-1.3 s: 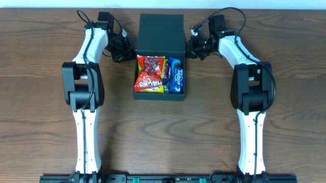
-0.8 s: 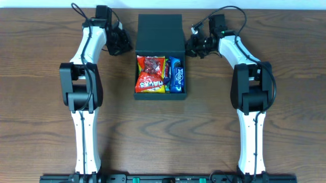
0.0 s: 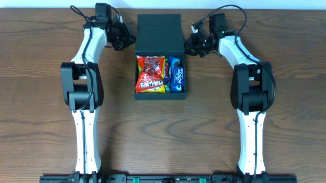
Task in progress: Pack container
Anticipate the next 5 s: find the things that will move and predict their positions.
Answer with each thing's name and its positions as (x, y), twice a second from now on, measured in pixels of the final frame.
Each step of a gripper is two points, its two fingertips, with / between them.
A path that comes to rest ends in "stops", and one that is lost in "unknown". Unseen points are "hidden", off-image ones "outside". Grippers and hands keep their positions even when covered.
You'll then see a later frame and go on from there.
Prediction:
dark green box with hinged lid: (160, 57) (160, 57) (160, 51) (159, 72) (159, 78) (159, 78) (159, 79) (159, 79) (159, 77) stops
left gripper: (136, 39)/(135, 41) (137, 39)/(136, 41) (136, 32)/(135, 34) (135, 23)/(135, 25) (137, 35)/(136, 38) (151, 71)/(149, 73) (157, 85)/(155, 86) (157, 86)/(155, 87) (148, 86)/(145, 88) (137, 89)/(133, 92) (137, 112)/(132, 122)
right gripper: (183, 48)/(184, 50) (183, 47)/(184, 50) (184, 38)/(185, 43) (188, 33)/(189, 36) (204, 34)/(204, 36) (227, 53)/(228, 56) (195, 94)/(195, 97) (176, 102)/(175, 104) (180, 102)/(179, 104) (188, 105)/(186, 107) (193, 115)/(192, 117)

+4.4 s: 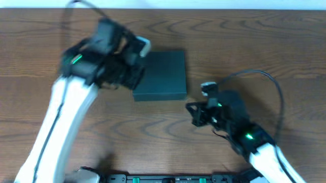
left gripper: (137, 86)/(133, 88) (137, 109)/(132, 118) (131, 120)/(126, 135) (115, 114)/(115, 135) (105, 111)/(109, 135) (107, 114)/(111, 137) stops
right gripper: (187, 104)/(185, 106) (192, 113)/(191, 115) (195, 119)/(194, 121) (195, 119)/(194, 121) (195, 119)/(194, 121) (195, 119)/(194, 121) (195, 119)/(194, 121) (196, 121)/(197, 127) (200, 125)/(203, 141) (203, 129)/(208, 152) (203, 129)/(208, 152)

